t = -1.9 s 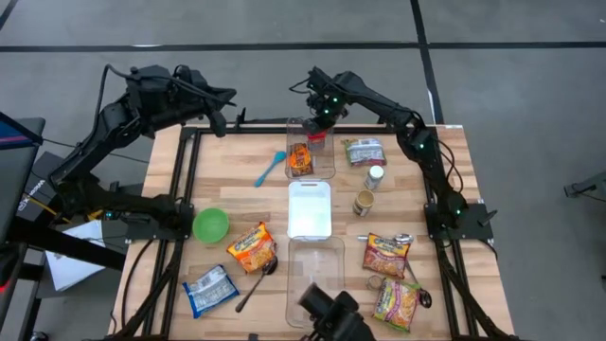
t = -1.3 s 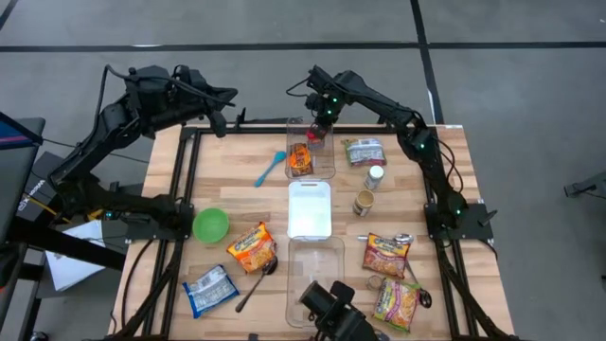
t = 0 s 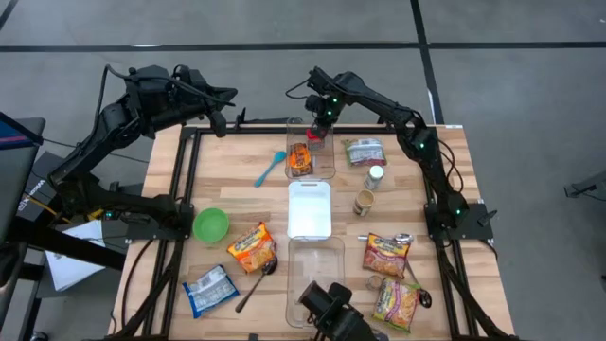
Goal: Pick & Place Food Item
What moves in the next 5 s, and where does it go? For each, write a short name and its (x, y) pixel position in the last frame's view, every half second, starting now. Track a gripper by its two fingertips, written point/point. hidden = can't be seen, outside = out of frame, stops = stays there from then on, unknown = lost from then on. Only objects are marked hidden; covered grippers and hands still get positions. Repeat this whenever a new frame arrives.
robot's left gripper: (237, 91)/(237, 91) (237, 91)/(237, 91) (237, 94)/(237, 94) (237, 95)/(237, 95) (241, 111)/(241, 111) (240, 134)/(240, 134) (240, 122)/(240, 122) (239, 119)/(239, 119) stops
robot's right gripper: (319, 130)/(319, 130) (320, 131)/(320, 131) (321, 114)/(321, 114) (354, 84)/(354, 84) (402, 102)/(402, 102) (467, 116)/(467, 116) (451, 114)/(451, 114) (397, 149)/(397, 149) (382, 160)/(387, 153) (372, 168)/(381, 159) (370, 168)/(380, 158)

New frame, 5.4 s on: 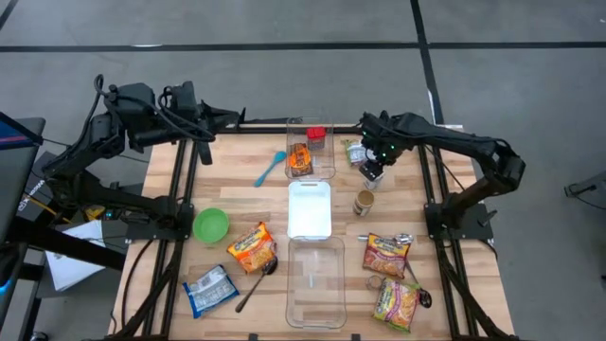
white-capped spice jar: (374, 177) (374, 177) (374, 177) (375, 176) (374, 175) (373, 171) (357, 154) (333, 142) (322, 144) stops
robot's right gripper: (371, 171)/(381, 161) (368, 169)/(378, 160) (370, 173)/(383, 161) (370, 177)/(383, 166) (372, 175)/(382, 167) (375, 178)/(382, 171) (365, 157)/(372, 150) (328, 140)/(335, 131) (324, 142)/(330, 134) stops

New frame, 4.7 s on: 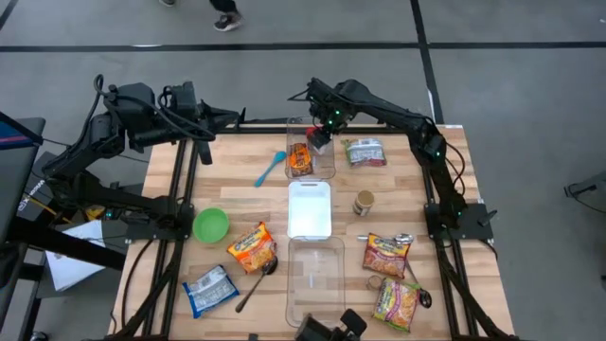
robot's right gripper: (321, 141)/(329, 135) (321, 144)/(329, 138) (319, 145)/(327, 139) (318, 147)/(330, 137) (321, 136)/(332, 125) (335, 117)/(348, 105) (365, 119)/(377, 106) (404, 119)/(420, 109) (402, 137)/(416, 131) (391, 131)/(407, 127) (378, 150)/(392, 143)

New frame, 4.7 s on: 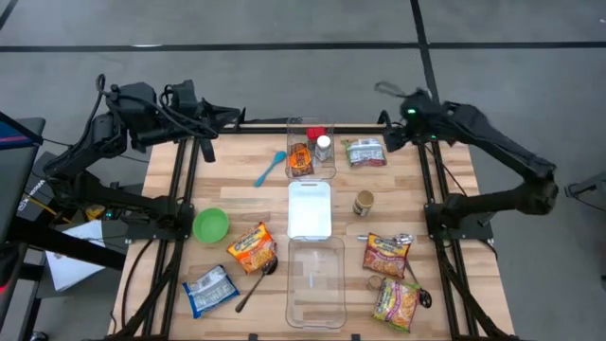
green and pink noodle packet: (365, 152) (365, 152) (364, 152) (363, 151) (363, 151) (371, 149) (391, 155) (400, 174) (378, 201) (356, 232) (329, 247)
robot's left gripper: (241, 112)/(241, 112) (246, 115)/(246, 115) (246, 116)/(246, 116) (246, 116)/(246, 116) (246, 116)/(246, 116) (246, 116)/(246, 116) (249, 115)/(250, 116) (260, 117)/(260, 117) stops
robot's right gripper: (387, 140)/(402, 134) (379, 159)/(393, 152) (376, 161)/(390, 159) (377, 165)/(390, 162) (375, 165)/(381, 163) (381, 158)/(381, 158) (395, 151)/(395, 151) (407, 171)/(407, 171) (382, 202)/(382, 202) (360, 236)/(360, 236) (337, 251)/(337, 251)

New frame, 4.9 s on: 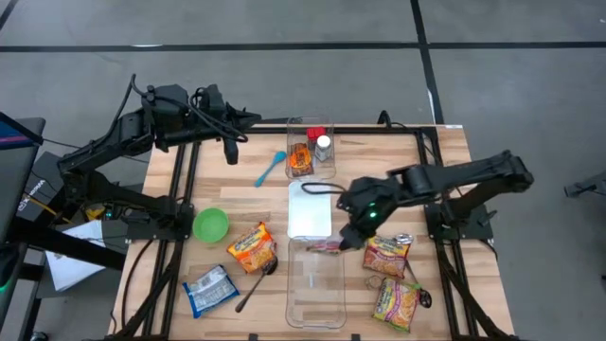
green and pink noodle packet: (329, 246) (325, 248) (321, 249) (317, 250) (318, 253) (316, 254) (309, 256) (302, 258) stops
robot's left gripper: (261, 117)/(261, 117) (261, 118)/(261, 118) (261, 118)/(261, 118) (260, 119)/(260, 119) (260, 120)/(260, 120) (260, 120)/(260, 121) (260, 120)/(260, 120) (260, 120)/(260, 120) (259, 123)/(260, 123) (255, 147)/(255, 147) (282, 185)/(279, 197)
robot's right gripper: (340, 249)/(340, 249) (332, 250)/(332, 250) (324, 250)/(324, 250) (320, 252)/(320, 252) (321, 253)/(321, 253) (319, 257)/(319, 257) (310, 251)/(310, 250) (300, 249)/(304, 246) (297, 241)/(300, 237) (325, 204)/(328, 199) (347, 179)/(349, 175)

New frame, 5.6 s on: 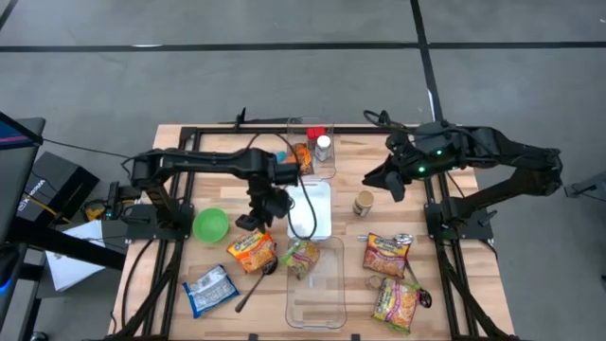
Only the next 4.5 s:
orange noodle packet: (252, 246) (252, 246) (252, 246) (251, 248) (251, 249) (251, 250) (252, 251) (254, 250) (259, 236) (262, 220)
robot's left gripper: (268, 226)/(263, 232) (273, 225)/(269, 231) (273, 228)/(269, 234) (273, 233)/(269, 239) (269, 235)/(266, 240) (269, 235)/(267, 240) (270, 237)/(270, 237) (269, 234)/(269, 234) (265, 220)/(265, 220) (265, 207)/(265, 207)

